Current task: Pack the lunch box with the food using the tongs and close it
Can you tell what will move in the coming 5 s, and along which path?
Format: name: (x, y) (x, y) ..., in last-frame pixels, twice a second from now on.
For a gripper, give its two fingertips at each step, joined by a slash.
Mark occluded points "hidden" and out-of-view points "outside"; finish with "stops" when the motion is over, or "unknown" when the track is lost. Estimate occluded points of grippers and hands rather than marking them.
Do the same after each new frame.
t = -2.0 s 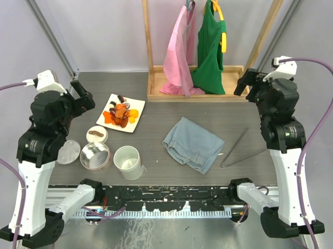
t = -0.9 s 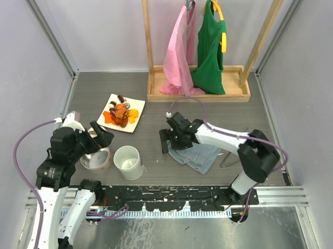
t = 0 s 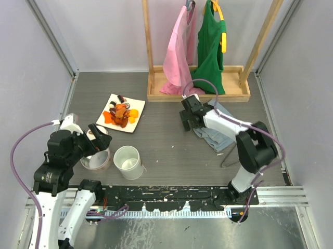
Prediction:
tall white lunch container: (129, 162) (129, 162) (129, 162) (133, 159) (155, 142) (172, 129) (176, 126) stops
round steel lunch bowl: (96, 157) (96, 157) (96, 157) (96, 157) (96, 157) (96, 157) (96, 157) (99, 158) (107, 160) (122, 161) (128, 160)
robot's left gripper: (93, 142)/(110, 136) (93, 140)/(111, 134) (103, 153)/(120, 148) (117, 169)/(131, 160) (137, 157)/(151, 150) (169, 133)/(183, 128) (119, 134)/(136, 128) (101, 156)/(120, 148) (120, 159)/(136, 152) (140, 158)/(157, 154) (142, 149)/(158, 147)
robot's right gripper: (191, 127)/(207, 122) (190, 146)/(207, 146) (190, 138)/(207, 139) (184, 135)/(201, 137) (186, 136)/(203, 138) (202, 130)/(220, 135) (207, 131)/(225, 138) (214, 134)/(231, 143) (238, 138)/(251, 153) (242, 145)/(254, 161) (233, 146)/(244, 161)

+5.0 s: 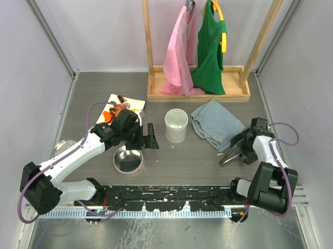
metal tongs: (239, 150) (242, 153) (243, 155) (241, 155) (233, 158) (210, 168) (210, 168) (210, 168) (210, 168) (209, 168) (205, 168)
robot's left gripper: (142, 149)/(158, 147) (160, 140)/(177, 145) (161, 142)/(178, 147) (160, 141)/(177, 146) (156, 138)/(174, 144) (145, 136)/(163, 142) (167, 138)/(179, 152) (202, 155)/(204, 175) (196, 159)/(196, 178) (201, 160)/(202, 177) (195, 165)/(195, 176)
robot's right gripper: (233, 146)/(243, 161) (221, 155)/(226, 167) (211, 153)/(217, 165) (216, 144)/(227, 156) (194, 152)/(206, 161) (174, 152)/(188, 159) (221, 128)/(237, 140) (243, 132)/(256, 148) (248, 136)/(261, 152) stops

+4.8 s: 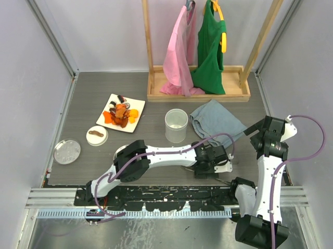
metal tongs: (209, 168) (197, 168) (194, 168) (194, 168) (190, 166) (183, 154) (163, 128) (144, 117) (128, 118) (120, 119) (120, 118)
robot's left gripper: (199, 164)/(200, 176) (183, 163)/(184, 176) (180, 161)/(182, 176) (179, 162)/(180, 176) (176, 166)/(177, 176) (172, 154)/(174, 162) (153, 130)/(159, 137) (131, 123)/(141, 128) (117, 125)/(126, 127) (109, 125)/(118, 126) (113, 124)/(122, 125)
robot's right gripper: (250, 134)/(263, 151) (247, 132)/(260, 149) (247, 132)/(260, 148) (246, 132)/(259, 148) (246, 132)/(259, 148) (247, 131)/(260, 147) (244, 130)/(258, 146) (237, 127)/(250, 142) (215, 136)/(229, 145) (212, 133)/(227, 141) (212, 133)/(227, 141)

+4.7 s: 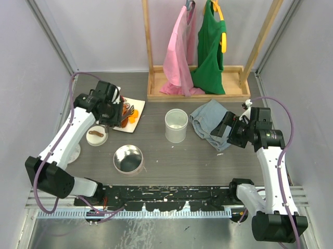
metal tongs: (119, 118) (121, 117) (124, 117) (125, 116) (125, 117) (125, 117) (122, 116) (120, 113) (128, 116) (141, 119) (151, 121)
round yellow-orange food piece: (134, 113) (134, 113) (134, 113) (134, 113) (133, 113) (133, 113) (130, 112) (128, 108) (141, 109) (159, 112) (169, 115)
robot's left gripper: (111, 125)/(120, 125) (115, 122)/(123, 123) (117, 121)/(124, 122) (118, 122)/(125, 123) (117, 123)/(125, 124) (118, 124)/(124, 124) (115, 122)/(121, 122) (113, 120)/(119, 120) (121, 121)/(127, 123) (134, 125)/(139, 127) (145, 130)/(150, 132)

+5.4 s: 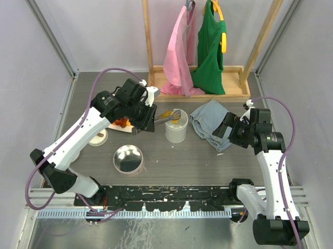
metal tongs: (156, 121) (159, 122) (161, 122) (158, 121) (143, 119) (128, 117) (117, 117) (110, 119) (106, 120) (106, 125) (108, 130)
round yellow-orange food piece: (172, 116) (173, 118) (175, 120) (179, 125) stops
robot's left gripper: (148, 127)/(154, 130) (151, 129)/(157, 131) (152, 128)/(158, 131) (153, 127)/(159, 130) (146, 121)/(152, 124) (123, 121)/(131, 123) (108, 126)/(117, 127) (101, 127)/(109, 127) (98, 128)/(106, 127) (100, 135)/(108, 134) (103, 140)/(110, 138)

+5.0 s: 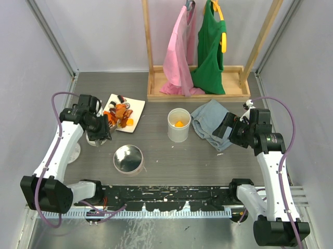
metal tongs: (108, 130) (108, 129) (107, 129) (109, 126) (112, 121) (124, 122) (138, 121) (149, 124) (157, 125) (158, 124) (160, 124)
red-orange food slice: (107, 117) (110, 118) (109, 117) (113, 115) (122, 110) (143, 112) (160, 114) (172, 119) (178, 123) stops
robot's left gripper: (102, 140)/(110, 138) (105, 137)/(112, 135) (105, 138)/(110, 136) (103, 137)/(108, 136) (107, 127)/(112, 126) (120, 130)/(124, 129) (132, 131)/(136, 131) (141, 133)/(145, 134) (149, 132)/(153, 134) (151, 132)/(155, 133) (153, 131)/(157, 133)

